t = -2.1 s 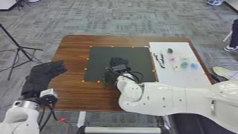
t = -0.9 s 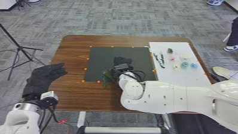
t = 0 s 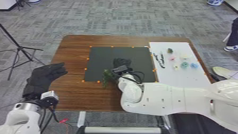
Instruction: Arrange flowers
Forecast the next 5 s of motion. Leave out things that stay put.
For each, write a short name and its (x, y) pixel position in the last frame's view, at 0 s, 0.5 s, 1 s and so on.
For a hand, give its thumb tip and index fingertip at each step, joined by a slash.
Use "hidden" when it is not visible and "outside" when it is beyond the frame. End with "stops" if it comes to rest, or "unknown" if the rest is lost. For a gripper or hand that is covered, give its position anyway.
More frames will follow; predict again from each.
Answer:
branching green sprig: (111, 76) (120, 72) (118, 74) stops
left robot hand: (55, 74)/(64, 63) (55, 74)/(64, 63) (55, 74)/(64, 64) (54, 76)/(63, 65) (52, 77)/(61, 67) (50, 79)/(59, 68) (47, 80)/(56, 70) (45, 79)/(53, 69) (43, 80)/(51, 69) stops
right robot hand: (113, 70)/(114, 66) (119, 67)/(120, 63) (117, 68)/(118, 64) (112, 66)/(116, 59) (108, 68)/(114, 60) (106, 71)/(112, 64) (116, 64)/(121, 58) (129, 54)/(135, 49) (131, 58)/(137, 55) (133, 60)/(138, 57) (132, 62)/(137, 59)

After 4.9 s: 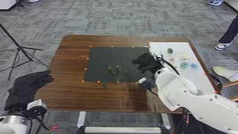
left robot hand: (43, 81)/(51, 71) (43, 80)/(50, 70) (44, 80)/(52, 70) (45, 81)/(53, 70) (46, 80)/(55, 69) (48, 78)/(56, 68) (49, 77)/(57, 66) stops
right robot hand: (132, 61)/(138, 58) (131, 63)/(137, 60) (137, 64)/(142, 60) (145, 64)/(149, 59) (152, 62)/(157, 56) (155, 60)/(161, 55) (154, 62)/(160, 57) (154, 63)/(160, 58) (158, 64)/(161, 60) stops

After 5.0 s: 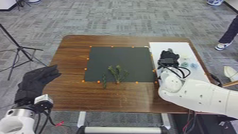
long dark stem: (159, 63) (152, 65) (143, 67) (138, 70) (135, 73) (133, 74) (132, 76) stops
left robot hand: (49, 76)/(57, 65) (50, 76)/(57, 66) (50, 77)/(57, 67) (50, 78)/(57, 67) (49, 78)/(57, 67) (49, 77)/(57, 67) (48, 78)/(56, 68) (47, 79)/(55, 68) stops
right robot hand: (158, 63)/(160, 59) (151, 64)/(153, 60) (144, 65)/(145, 60) (139, 68)/(141, 63) (136, 72)/(138, 66) (134, 73)/(136, 68) (132, 75)/(134, 69) (131, 72)/(133, 66) (133, 69)/(136, 62) (148, 65)/(150, 59) (158, 65)/(161, 58)

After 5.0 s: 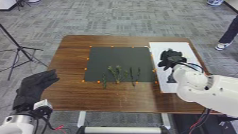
white flower: hidden hidden hidden hidden hidden (170, 66) (150, 61) (126, 61) (106, 63) (101, 62) (98, 66)
left robot hand: (48, 80)/(56, 70) (48, 80)/(55, 70) (48, 80)/(56, 70) (48, 78)/(56, 68) (48, 78)/(56, 68) (48, 78)/(56, 68) (45, 78)/(53, 68) (42, 77)/(50, 67) (40, 75)/(48, 64) (41, 71)/(49, 60) (43, 67)/(51, 56)
right robot hand: (158, 65)/(161, 58) (168, 67)/(172, 60) (173, 68)/(177, 62) (171, 70)/(175, 63) (174, 68)/(176, 63) (171, 67)/(172, 61) (152, 64)/(152, 59) (129, 63)/(128, 58) (109, 65)/(108, 59) (104, 65)/(103, 59) (100, 68)/(100, 63)

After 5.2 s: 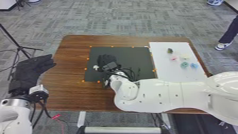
white flower: (96, 68) (95, 68) (96, 71) (97, 73) stops
left robot hand: (44, 66)/(52, 55) (41, 68)/(49, 58) (41, 68)/(50, 57) (42, 67)/(51, 56) (40, 71)/(49, 61) (38, 75)/(47, 65) (39, 77)/(47, 66) (41, 78)/(49, 68) (43, 78)/(51, 67) stops
right robot hand: (99, 70)/(98, 64) (98, 70)/(98, 64) (95, 72)/(96, 65) (93, 75)/(94, 66) (102, 71)/(103, 63) (121, 65)/(121, 57) (148, 61)/(150, 54) (168, 62)/(172, 56) (180, 64)/(185, 57) (179, 66)/(184, 60) (178, 67)/(183, 61)

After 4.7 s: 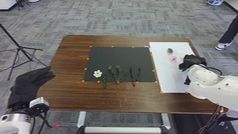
teal flower: hidden hidden hidden hidden hidden (139, 61) (124, 62) (116, 63) (106, 69) (104, 67) (102, 66)
left robot hand: (44, 77)/(51, 67) (44, 77)/(51, 66) (44, 77)/(51, 66) (44, 77)/(51, 67) (44, 77)/(51, 67) (44, 76)/(51, 66) (44, 74)/(52, 64) (45, 72)/(53, 62) (48, 70)/(57, 60) stops
right robot hand: (179, 67)/(184, 61) (178, 68)/(182, 62) (179, 68)/(181, 63) (169, 64)/(170, 59) (158, 60)/(159, 55) (137, 59)/(138, 54) (123, 60)/(123, 55) (114, 61)/(114, 56) (104, 67)/(105, 61) (103, 65)/(104, 59) (99, 64)/(102, 57)

